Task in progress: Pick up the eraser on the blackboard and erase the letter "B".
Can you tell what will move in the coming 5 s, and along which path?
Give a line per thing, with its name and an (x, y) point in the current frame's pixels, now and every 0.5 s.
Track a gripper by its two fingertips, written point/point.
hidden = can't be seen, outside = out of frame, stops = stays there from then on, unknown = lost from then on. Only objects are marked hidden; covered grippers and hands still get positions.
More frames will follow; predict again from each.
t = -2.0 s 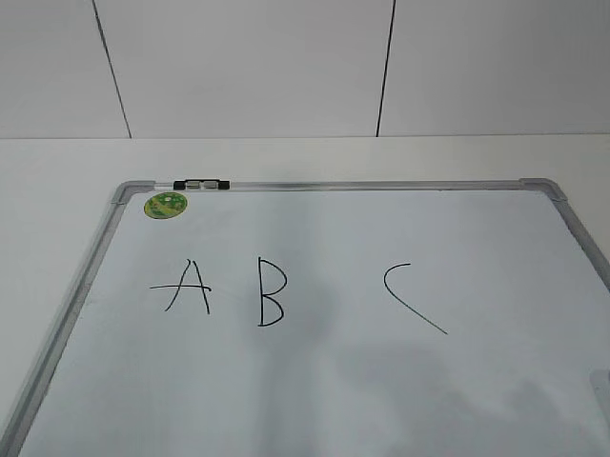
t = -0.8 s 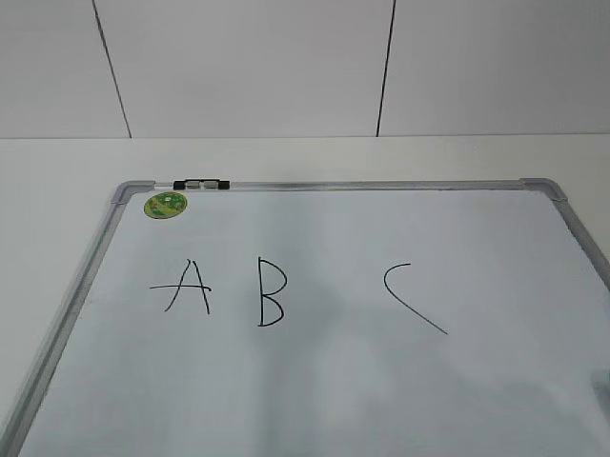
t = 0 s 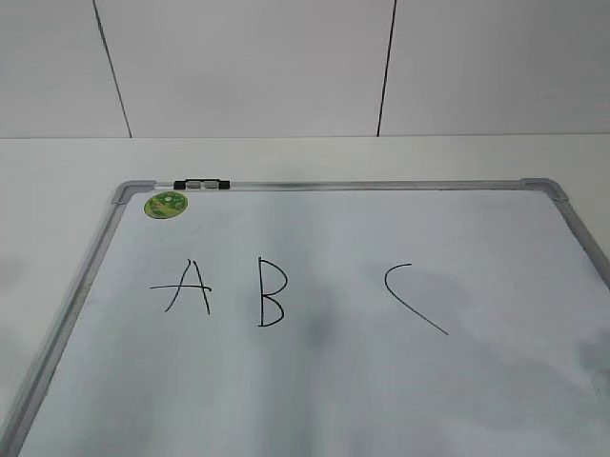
left gripper: outside outside (4, 285)/(34, 284) (37, 307)/(65, 307) (46, 314)/(73, 313) (58, 315)/(73, 315) stops

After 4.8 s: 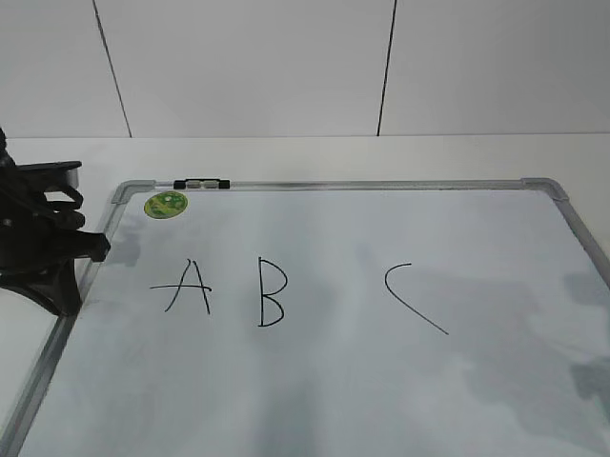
white eraser: hidden hidden hidden hidden hidden hidden hidden hidden (608, 278) (477, 277) (367, 273)
right gripper: outside outside outside outside outside outside outside outside outside (393, 278)/(470, 265) (331, 276)/(400, 261)

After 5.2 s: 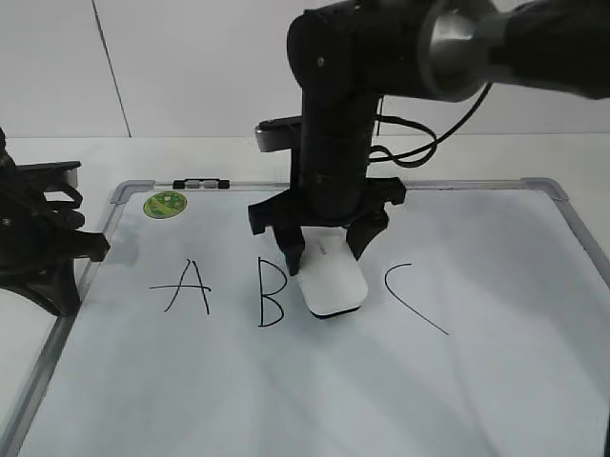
white eraser: (327, 270) (314, 275) (285, 294) (273, 301) (293, 282) (286, 288) (264, 305) (256, 310) (278, 285) (302, 265) (305, 260)
right gripper: (293, 274)/(356, 259) (281, 280)/(341, 263) (250, 300)/(312, 279) (239, 307)/(302, 284) (259, 288)/(319, 269) (252, 293)/(312, 271) (227, 310)/(291, 287) (220, 316)/(284, 293) (244, 290)/(304, 273) (271, 269)/(329, 252) (274, 265)/(332, 248)

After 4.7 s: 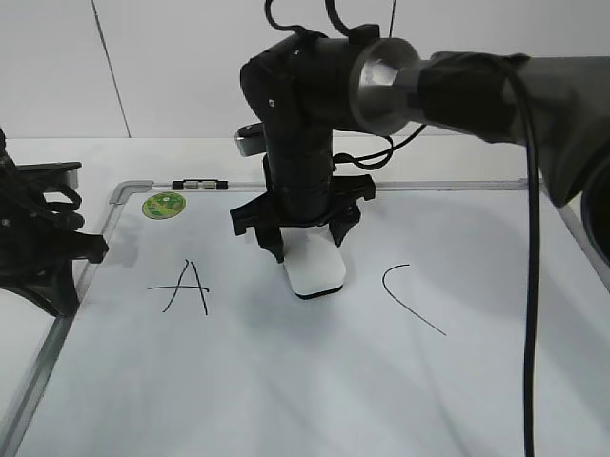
white eraser: (311, 258) (302, 262) (294, 266) (304, 255) (316, 228) (339, 188) (426, 197) (526, 229) (592, 232) (596, 236) (591, 238)
right gripper: (280, 262)/(337, 246) (271, 266)/(328, 249) (261, 270)/(319, 253) (270, 259)/(330, 244) (280, 231)/(343, 217) (303, 189)/(370, 179) (390, 200)/(462, 192) (492, 235)/(563, 227) (562, 238)/(608, 231) (569, 241)/(608, 235) (565, 245)/(608, 239)

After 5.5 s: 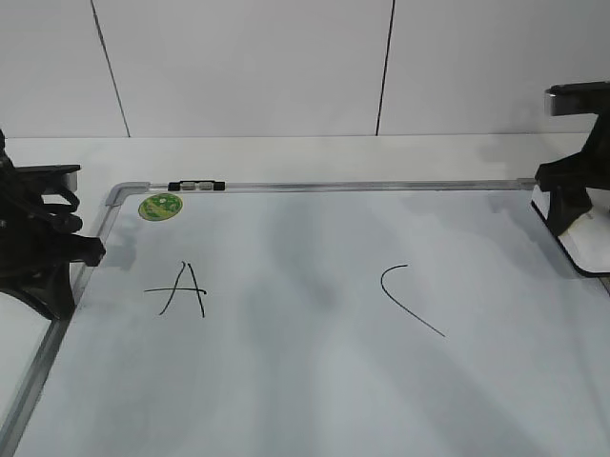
white eraser: (581, 229) (581, 270) (581, 272) (582, 274) (583, 276) (585, 279) stops
left gripper: (52, 319)/(67, 319) (52, 319)/(67, 319) (52, 319)/(67, 319) (52, 319)/(66, 319) (52, 320)/(66, 320) (51, 320)/(66, 320) (51, 320)/(66, 320) (47, 319)/(66, 320) (23, 305)/(49, 308) (0, 287)/(25, 291) outside
right gripper: (554, 235)/(608, 229) (554, 277)/(608, 268) (554, 280)/(608, 271) (555, 281)/(608, 272) (556, 283)/(608, 273) (561, 282)/(608, 274) (562, 239)/(608, 233) (560, 193)/(608, 188) (576, 140)/(608, 135) (605, 94)/(608, 89) outside

